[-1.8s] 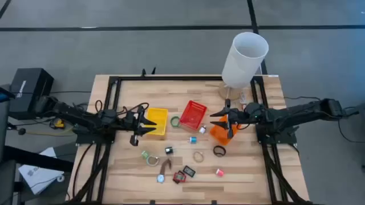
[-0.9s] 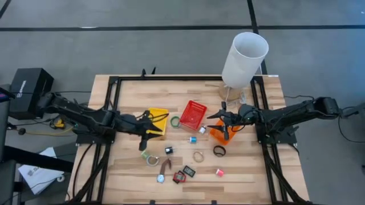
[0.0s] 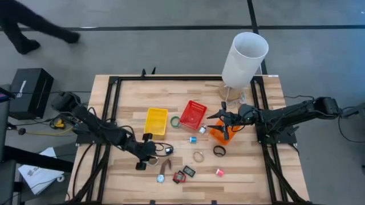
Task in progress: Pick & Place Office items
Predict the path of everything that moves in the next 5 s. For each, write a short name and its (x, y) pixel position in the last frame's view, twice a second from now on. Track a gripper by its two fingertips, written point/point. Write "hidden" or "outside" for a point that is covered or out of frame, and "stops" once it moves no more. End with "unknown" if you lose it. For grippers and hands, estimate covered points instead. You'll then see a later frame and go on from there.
silver bangle: (152, 161) (152, 161) (158, 142) (160, 130) (160, 123) (160, 120) stops
robot's left gripper: (156, 155)/(155, 158) (155, 156)/(155, 159) (161, 142)/(161, 144) (162, 116)/(162, 117) (159, 117)/(160, 118) (159, 116)/(159, 118) (158, 113)/(160, 118) (159, 106)/(161, 110) stops
robot's right gripper: (207, 125)/(207, 118) (207, 126)/(207, 118) (207, 125)/(206, 118) (207, 126)/(206, 118) (207, 126)/(207, 119) (207, 126)/(206, 118) (201, 130)/(200, 121) (194, 143)/(193, 134) (193, 145)/(192, 137) stops

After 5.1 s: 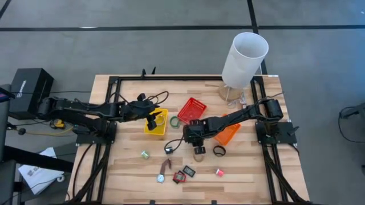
robot's right gripper: (192, 143)/(191, 138) (187, 126)/(186, 121) (196, 109)/(196, 105) (199, 101)/(200, 97) (193, 104)/(194, 99) (189, 105)/(190, 100) (191, 107)/(192, 103) (192, 110)/(193, 106) (192, 113)/(193, 109) (190, 115)/(192, 111) (190, 116)/(191, 112)

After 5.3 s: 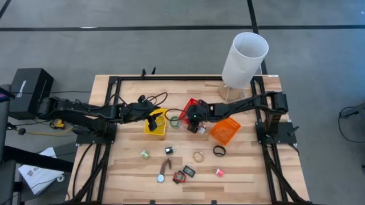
robot's right gripper: (188, 118)/(190, 114) (188, 120)/(191, 113) (189, 119)/(191, 113) (192, 130)/(193, 124) (197, 145)/(198, 139) (197, 155)/(198, 149) (198, 153)/(199, 147) (199, 153)/(199, 147) (212, 154)/(212, 148) (222, 169)/(223, 163) (225, 158)/(226, 151)

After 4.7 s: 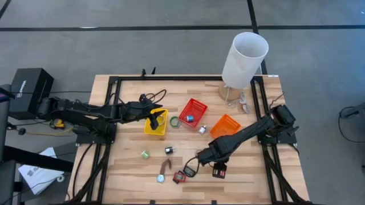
robot's left gripper: (163, 106)/(165, 111) (164, 106)/(167, 110) (167, 115)/(168, 119) (168, 127)/(168, 132) (167, 136)/(167, 141) stops
robot's right gripper: (221, 167)/(222, 160) (223, 158)/(224, 151) (214, 158)/(215, 151) (196, 170)/(197, 163) (189, 174)/(190, 168) (189, 177)/(191, 170) (189, 176)/(191, 169) (190, 177)/(192, 167) (191, 175)/(192, 168) (197, 168)/(198, 162) (218, 143)/(221, 137)

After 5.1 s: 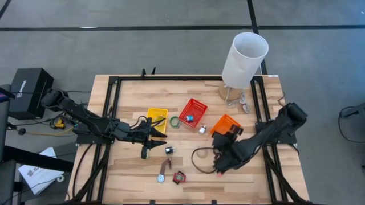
yellow basket: (156, 121) (156, 121) (156, 121) (156, 121) (156, 121) (156, 121) (156, 121) (156, 121) (156, 121) (155, 120) (150, 117)
robot's left gripper: (167, 137)/(166, 142) (167, 136)/(167, 141) (168, 131)/(168, 136) (169, 122)/(170, 127) (169, 130)/(169, 135) (169, 133)/(168, 138) (183, 139)/(182, 144) (179, 126)/(179, 132) (177, 123)/(177, 129) (167, 117)/(167, 123) (162, 110)/(162, 115)
robot's right gripper: (221, 140)/(224, 135) (224, 132)/(227, 127) (226, 131)/(229, 126) (223, 134)/(227, 127) (212, 135)/(212, 127) (216, 136)/(215, 130) (212, 132)/(212, 127) (212, 129)/(211, 124) stops

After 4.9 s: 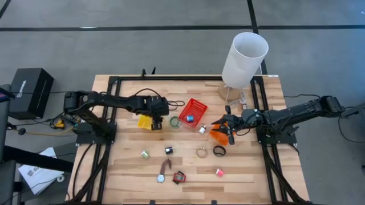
green bangle: (175, 122) (175, 122) (175, 122) (175, 122) (175, 122) hidden hidden (153, 116) (153, 116) hidden (153, 117)
robot's left gripper: (162, 112)/(162, 117) (169, 115)/(169, 121) (173, 122)/(173, 128) (174, 125)/(174, 130) (174, 128)/(174, 128) (166, 122)/(166, 122) (153, 118)/(153, 118) (153, 116)/(153, 116) (153, 117)/(154, 119) (157, 115)/(158, 118) (168, 134)/(168, 140)

